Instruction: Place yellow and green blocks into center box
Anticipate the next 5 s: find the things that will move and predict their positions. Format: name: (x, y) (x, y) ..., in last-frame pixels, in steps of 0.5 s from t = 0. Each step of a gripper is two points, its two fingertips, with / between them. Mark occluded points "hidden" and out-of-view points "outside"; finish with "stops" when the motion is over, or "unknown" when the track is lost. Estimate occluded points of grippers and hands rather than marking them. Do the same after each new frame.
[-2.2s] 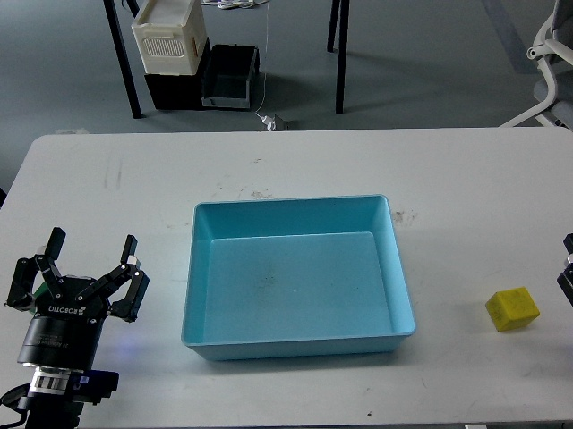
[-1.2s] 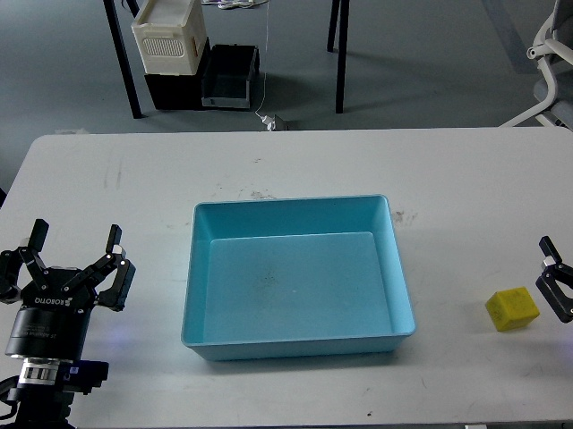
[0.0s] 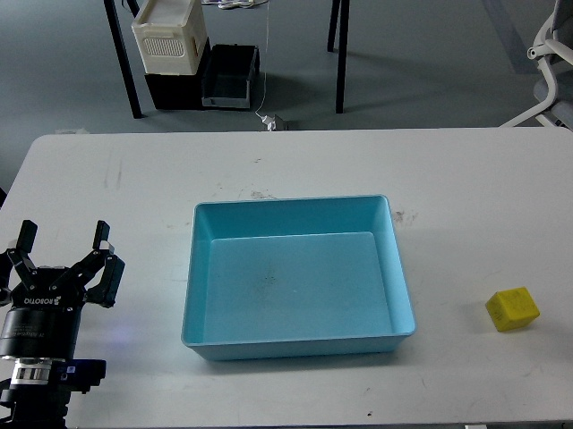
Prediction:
left gripper: (30, 223)/(103, 223) (21, 220)/(94, 220) (12, 219)/(87, 217) (9, 219)/(84, 215) (9, 218)/(85, 214) (11, 217)/(86, 214) (13, 216)/(88, 214) (16, 217)/(90, 214) (17, 218)/(91, 215) stops
right gripper: outside outside (535, 145)/(545, 82) (477, 155)/(457, 104) (444, 182)/(420, 166) (459, 218)/(451, 219) (485, 260)/(480, 264) (490, 282)/(486, 290) (489, 294)/(485, 303) (485, 298)/(479, 309) (478, 300)/(472, 311)

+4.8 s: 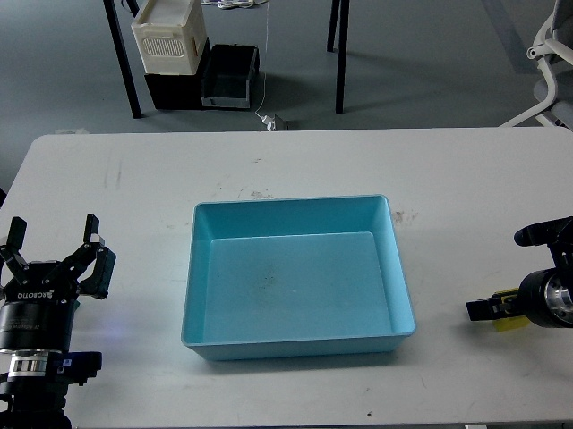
yellow block: (512, 309) (507, 306) (457, 208) (302, 242) (286, 287) (292, 277) (287, 273) stops
left gripper: (19, 220)/(92, 217) (21, 220)/(93, 218) (20, 221)/(93, 218) (21, 221)/(94, 218) (23, 224)/(96, 222) (25, 227)/(97, 224) (25, 226)/(98, 224) (26, 222)/(98, 220) (28, 216)/(99, 213) (29, 216)/(100, 214) (33, 219)/(104, 217)
right gripper: (476, 300)/(468, 312) (483, 299)/(480, 308) (439, 204)/(433, 207) (284, 237)/(274, 242) (268, 282)/(257, 291) (270, 268)/(260, 275) (260, 190)/(246, 191) (389, 75)/(351, 24) (432, 20)/(437, 0) outside (523, 146)/(571, 107)

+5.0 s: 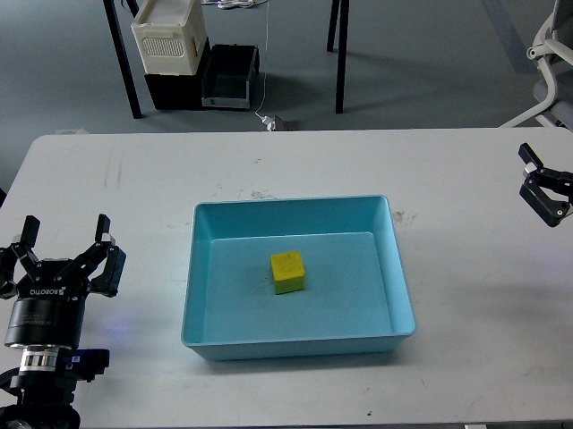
left gripper: (33, 219)/(104, 217) (17, 214)/(90, 209) (0, 179)/(3, 167) outside (0, 7)/(13, 41) (16, 0)/(60, 11) (139, 0)/(170, 64) (297, 211)/(269, 201) (156, 278)/(149, 267) (81, 300)/(78, 290) (72, 310)/(73, 295)
right gripper: (523, 146)/(571, 107) (511, 218)/(571, 189) (487, 238)/(554, 209) (490, 237)/(558, 209) (500, 229)/(568, 201) (528, 225)/(571, 200) (526, 230)/(571, 205) (529, 236)/(571, 213) (532, 239)/(571, 217) (531, 242)/(571, 220) (531, 246)/(571, 223)

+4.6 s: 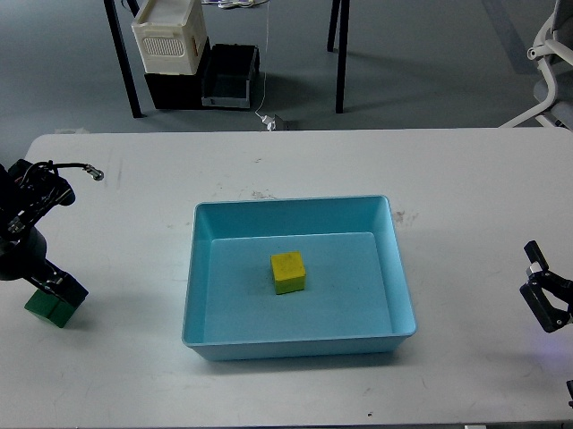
green block: (52, 305) (52, 305) (52, 305) (80, 268) (153, 243) (251, 260) (293, 248) (301, 239) (309, 251) (305, 258) (319, 301)
left gripper: (80, 300)/(76, 290) (70, 312)/(72, 296) (60, 325)/(69, 303) (80, 293)/(93, 268) (150, 273)/(164, 246) (250, 293)/(262, 264) (296, 277)/(304, 252) (306, 263)/(313, 242) (313, 272)/(318, 252) (309, 270)/(310, 254) (339, 258)/(331, 245)

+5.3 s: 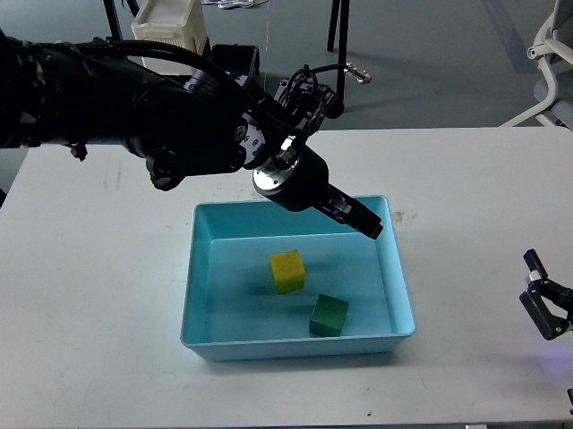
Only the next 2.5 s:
left gripper: (377, 231)/(365, 222) (466, 52)/(426, 83) outside outside (0, 116)/(38, 114) (0, 189)/(60, 185)
right gripper: (529, 252)/(571, 230) (529, 251)/(571, 229) (533, 245)/(571, 223) (541, 236)/(571, 214) (556, 226)/(571, 204) (553, 236)/(571, 214)

